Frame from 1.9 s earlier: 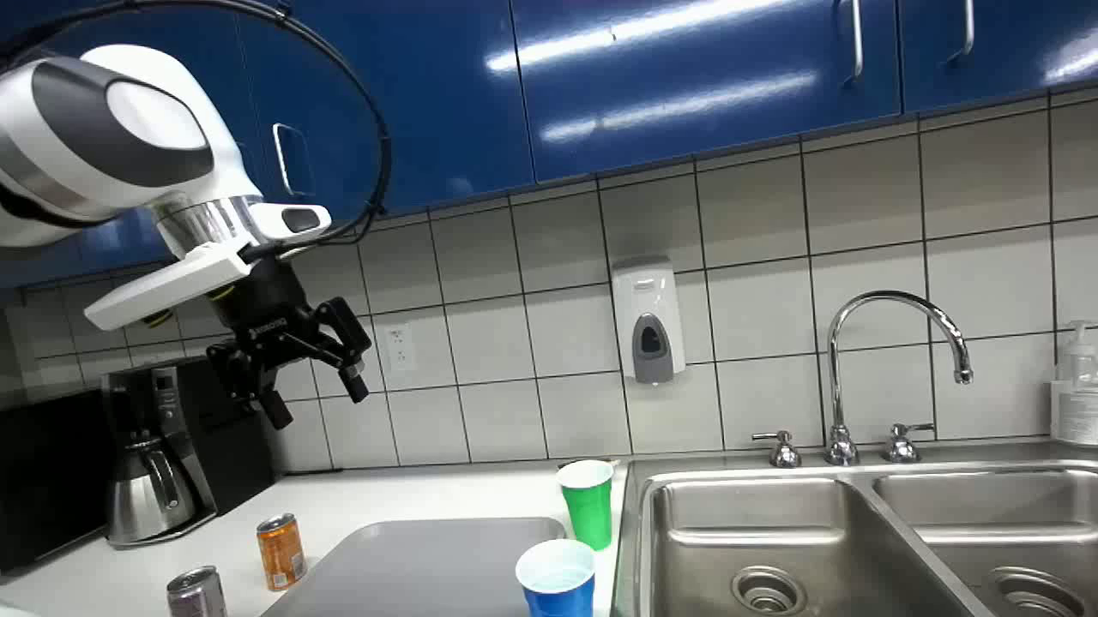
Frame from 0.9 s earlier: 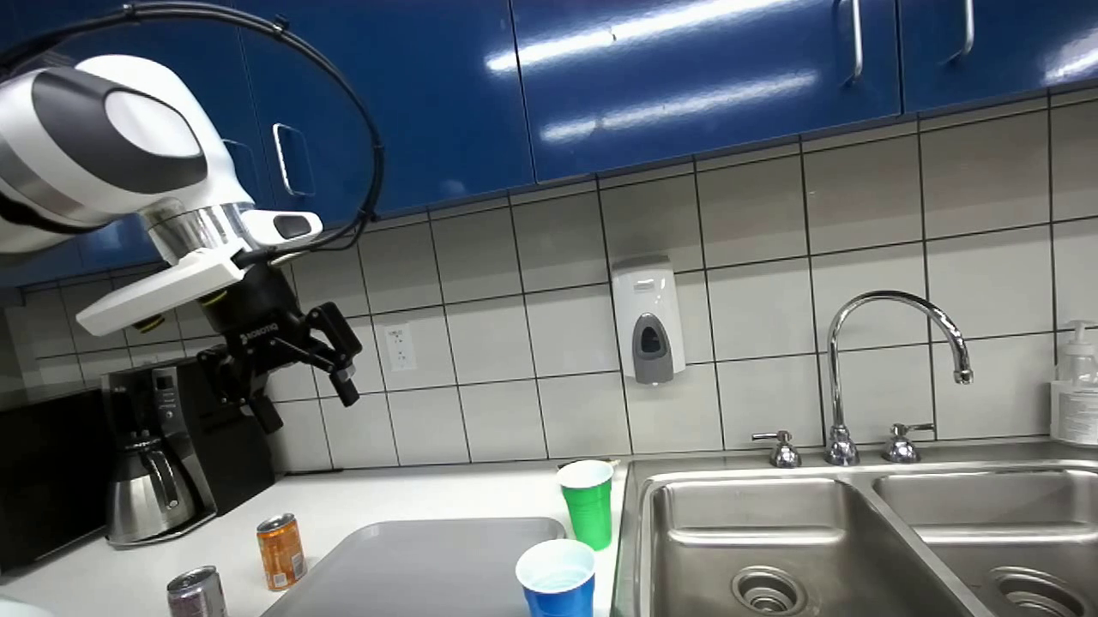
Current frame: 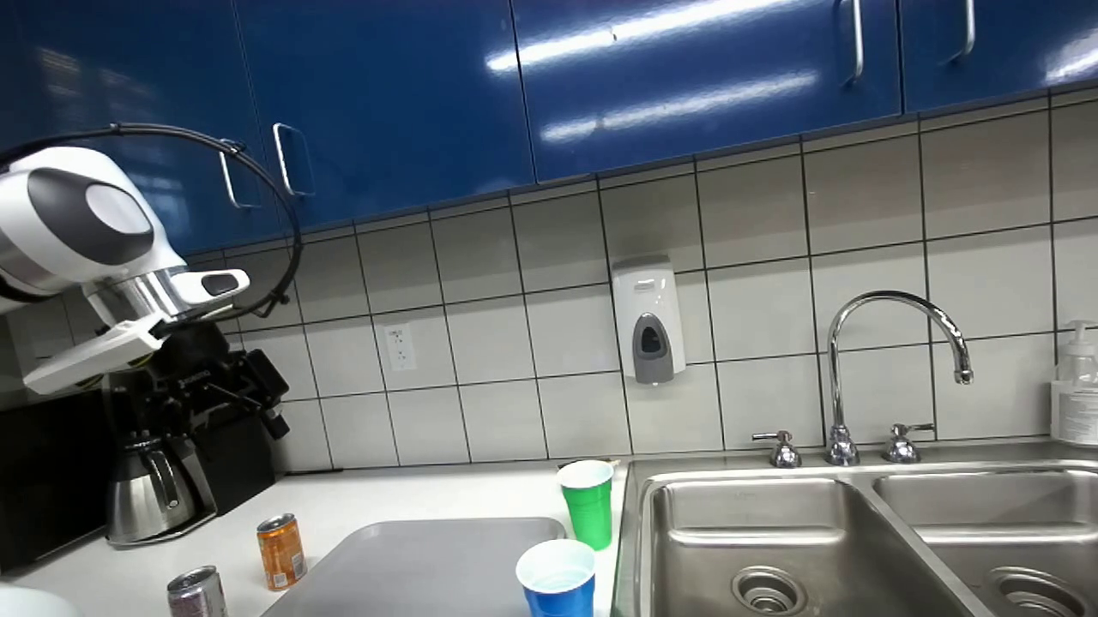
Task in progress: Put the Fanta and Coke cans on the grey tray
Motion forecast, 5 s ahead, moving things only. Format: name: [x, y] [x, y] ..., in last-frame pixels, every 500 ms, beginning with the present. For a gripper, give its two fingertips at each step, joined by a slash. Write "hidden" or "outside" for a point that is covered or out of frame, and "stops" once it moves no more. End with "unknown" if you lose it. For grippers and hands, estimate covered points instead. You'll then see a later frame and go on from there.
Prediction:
gripper: [284, 434]/[222, 458] [273, 440]/[214, 459] [263, 453]/[204, 468] [265, 473]/[206, 487] [258, 492]/[199, 505] [264, 505]/[206, 518] [286, 509]/[231, 522] [298, 520]/[245, 532] [301, 528]/[249, 540] [306, 533]/[256, 545] [298, 541]/[264, 548]

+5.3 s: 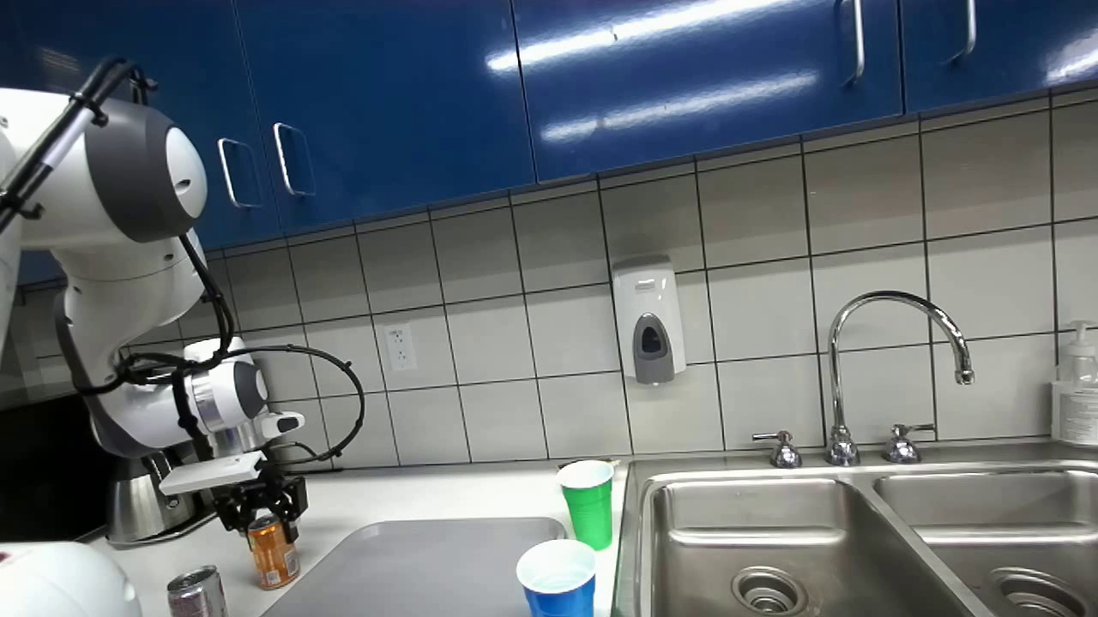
orange Fanta can: [273, 552] [274, 536] [286, 525] [306, 522] [331, 524] [353, 531] [363, 538] [368, 545] stops
gripper: [294, 539]/[260, 547] [296, 523]/[262, 531] [306, 511]/[273, 518] [323, 511]/[291, 517] [351, 513]/[320, 519] [376, 518]/[346, 523] [383, 525]/[353, 531] [384, 532]/[355, 537] [393, 525]/[349, 532] [395, 505]/[352, 511] [392, 477]/[350, 485]

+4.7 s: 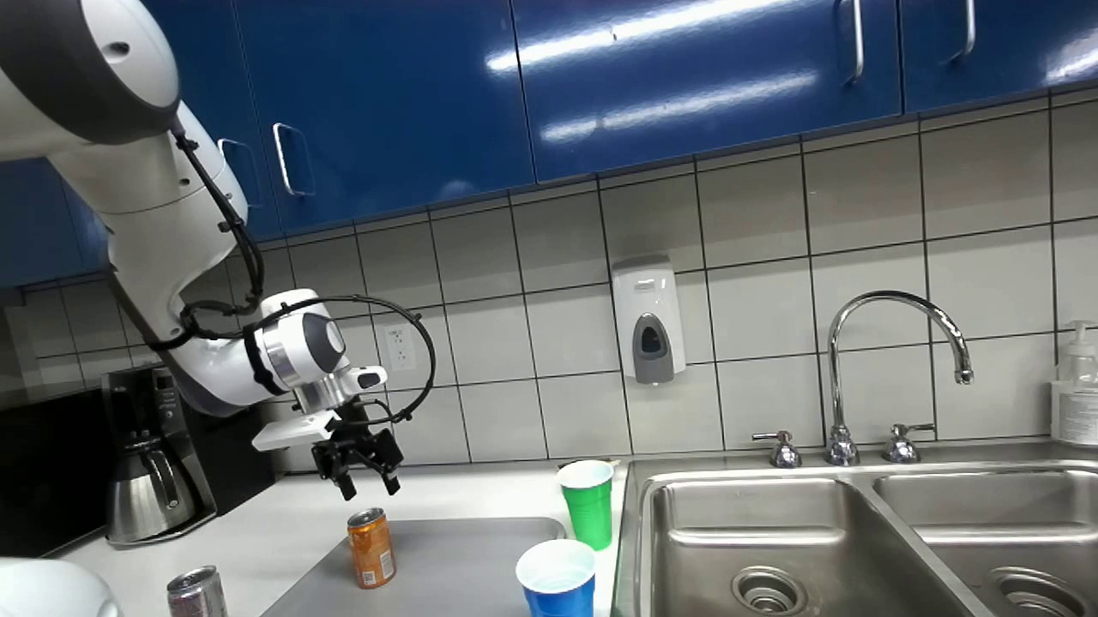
gripper: [395, 492]/[353, 499] [382, 467]/[339, 476] [345, 459]/[299, 470] [308, 467]/[258, 478] [275, 482]/[218, 493] [254, 500]/[190, 514] [238, 518]/[170, 536] [223, 540]/[151, 561] [222, 556]/[148, 578] [222, 576]/[147, 598] [225, 583]/[151, 604]

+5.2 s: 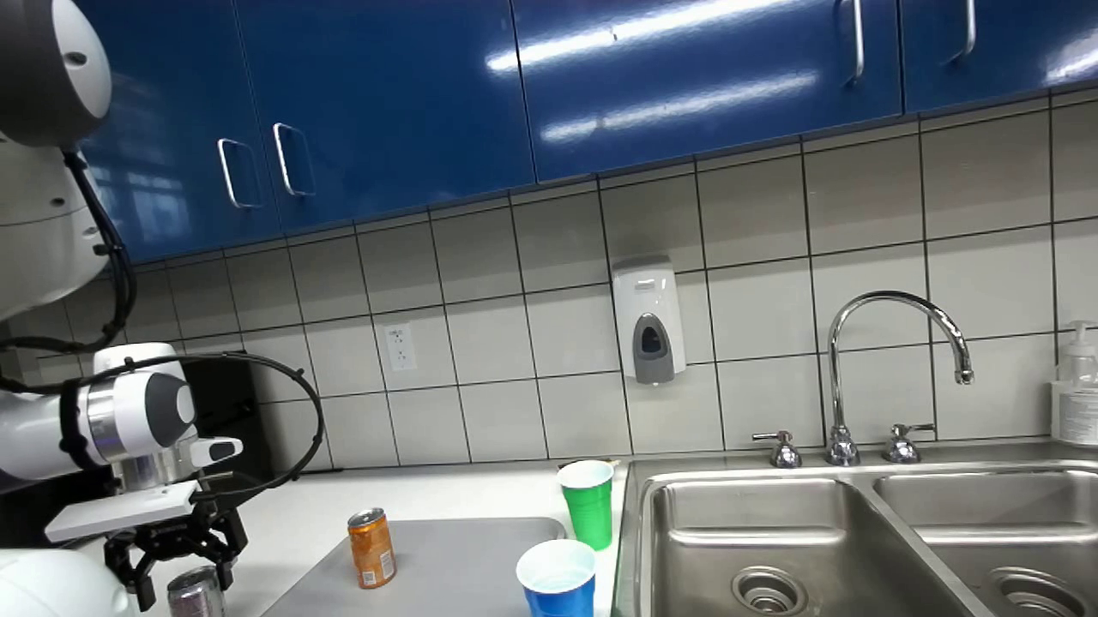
silver Coke can: [199, 608] [199, 609] [194, 611] [194, 607] [203, 584] [222, 569] [246, 570] [270, 577] [289, 581] [299, 583] [308, 590]
gripper: [226, 584]/[153, 605] [228, 591]/[156, 611] [222, 598]/[174, 611] [222, 594]/[175, 607] [226, 569]/[180, 582] [247, 555]/[203, 567] [271, 553]/[227, 565] [295, 562]/[252, 573] [313, 567]/[271, 578] [320, 566]/[278, 577] [325, 565]/[271, 578]

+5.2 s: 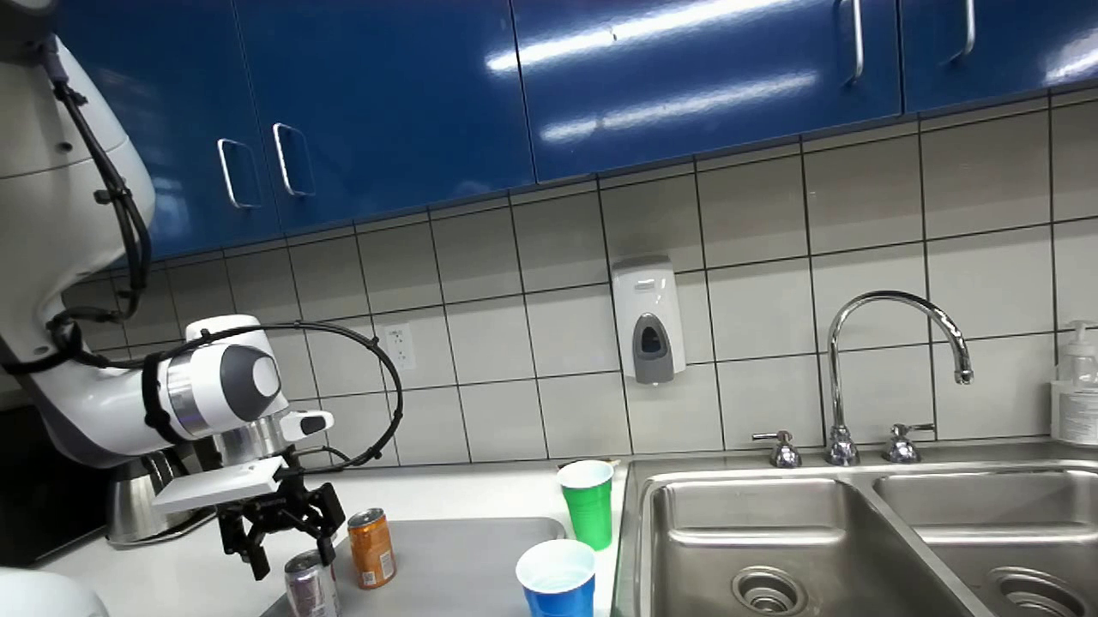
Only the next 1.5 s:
gripper: [329, 560]/[266, 576] [335, 545]/[274, 562] [346, 507]/[288, 523] [340, 472]/[283, 489]

